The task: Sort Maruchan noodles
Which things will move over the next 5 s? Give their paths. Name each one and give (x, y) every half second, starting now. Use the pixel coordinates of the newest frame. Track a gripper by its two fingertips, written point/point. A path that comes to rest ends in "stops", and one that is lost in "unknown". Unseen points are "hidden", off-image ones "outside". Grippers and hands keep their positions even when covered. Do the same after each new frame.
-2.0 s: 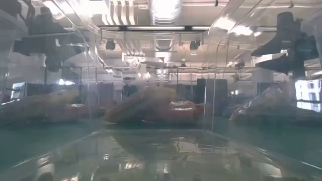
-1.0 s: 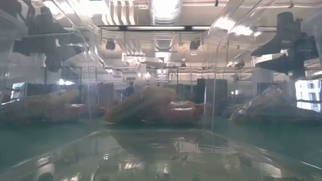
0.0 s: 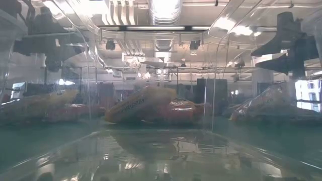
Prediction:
left gripper: (86, 49)/(88, 40) (86, 49)/(88, 40) (86, 49)/(88, 40) (86, 49)/(88, 40) (86, 49)/(88, 40) (86, 49)/(88, 40) (85, 44)/(86, 40) (84, 44)/(85, 41) (85, 47)/(85, 44) (87, 41)/(86, 38) (96, 39)/(94, 36)
right gripper: (251, 54)/(255, 65) (251, 54)/(255, 65) (250, 54)/(255, 65) (250, 54)/(255, 65) (249, 48)/(252, 61) (253, 34)/(250, 50) (249, 16)/(249, 34) (246, 2)/(253, 16) (245, 6)/(253, 15) (244, 9)/(251, 17) (243, 15)/(250, 22)

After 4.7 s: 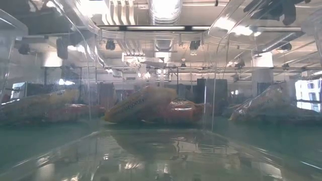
left gripper: (88, 37)/(88, 33) (101, 41)/(99, 37) (119, 48)/(114, 49) (138, 57)/(130, 63) (144, 57)/(137, 65) (146, 57)/(140, 67) (146, 56)/(140, 69) (144, 48)/(138, 74) (143, 41)/(137, 77) (148, 67)/(143, 93) (149, 80)/(139, 100)
right gripper: (243, 11)/(251, 18) (242, 18)/(250, 25) (233, 32)/(241, 39) (220, 50)/(228, 57) (208, 62)/(216, 69) (198, 66)/(203, 76) (192, 78)/(202, 88) (184, 91)/(198, 97) (177, 102)/(194, 104) (177, 103)/(194, 105) (178, 96)/(192, 103)

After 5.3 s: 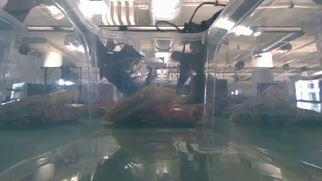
yellow noodle packet: (171, 103) (167, 100) (167, 100) (167, 100) (167, 100) (166, 100) (168, 98) (182, 80) (208, 41) (259, 14) hidden
left gripper: (148, 85)/(135, 103) (148, 89)/(136, 105) (148, 89)/(136, 105) (148, 89)/(136, 105) (148, 89)/(136, 105) (148, 89)/(136, 105) (150, 84)/(139, 100) (160, 77)/(149, 85) (160, 75)/(149, 82) (160, 75)/(149, 83) (158, 75)/(150, 83)
right gripper: (178, 91)/(190, 102) (180, 84)/(189, 95) (173, 85)/(184, 94) (170, 94)/(185, 99) (170, 95)/(183, 100) (176, 98)/(182, 103) (178, 95)/(182, 99) (186, 73)/(189, 76) (211, 31)/(215, 33) (259, 5)/(263, 6) outside

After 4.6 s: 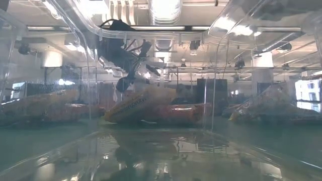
left gripper: (160, 75)/(149, 83) (157, 75)/(150, 83) (153, 75)/(150, 84) (150, 74)/(150, 84) (149, 82)/(143, 89) (149, 82)/(142, 89) (149, 82)/(142, 89) (149, 82)/(142, 89) (150, 82)/(143, 89) (151, 82)/(144, 90) (154, 84)/(146, 92)
right gripper: (269, 0)/(273, 1) outside outside outside outside outside outside outside outside (246, 31)/(251, 27) (210, 46)/(213, 52)

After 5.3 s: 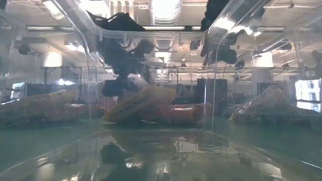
yellow Maruchan noodle packet: (141, 105) (141, 105) (141, 105) (163, 108) (181, 110) (176, 107) (174, 108) (174, 108) (172, 108) (171, 107) (170, 106)
orange noodle packet: (177, 113) (177, 113) (177, 113) (204, 112) (225, 110) (228, 111) stops
pale pink noodle packet: (263, 103) (263, 103) (263, 103) (264, 103) (269, 102) stops
left gripper: (151, 85)/(141, 94) (121, 102)/(114, 105) (121, 105)/(109, 111) (146, 107)/(133, 114) (167, 109)/(152, 115) (161, 114)/(149, 119) (160, 115)/(148, 120) (159, 116)/(147, 120) (159, 116)/(147, 120) (157, 114)/(146, 119) (155, 113)/(145, 118)
right gripper: (201, 56)/(204, 66) (188, 61)/(192, 74) (188, 76)/(193, 90) (187, 76)/(193, 92) (192, 80)/(196, 97) (194, 82)/(202, 104) (195, 85)/(203, 106) (193, 90)/(202, 106) (182, 97)/(199, 106) (180, 95)/(198, 106) (178, 94)/(197, 106)

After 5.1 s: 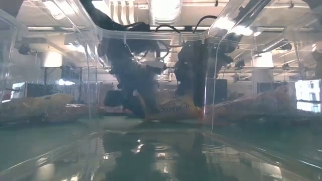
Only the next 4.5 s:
yellow Maruchan noodle packet: (170, 106) (170, 98) (170, 97) (175, 96) (184, 90) (194, 79) (201, 59) (205, 43) (196, 41) (186, 39)
left gripper: (155, 113)/(145, 118) (154, 102)/(143, 107) (155, 98)/(144, 105) (158, 92)/(147, 101) (164, 81)/(154, 90) (172, 69)/(161, 74) (172, 61)/(163, 61) (166, 60)/(159, 59) (167, 48)/(159, 53) (169, 36)/(160, 46)
right gripper: (178, 94)/(197, 106) (177, 91)/(198, 106) (177, 90)/(199, 106) (182, 89)/(202, 104) (195, 83)/(207, 97) (207, 72)/(213, 84) (212, 52)/(217, 61) (220, 35)/(225, 42) (212, 35)/(216, 42) (204, 35)/(208, 42)

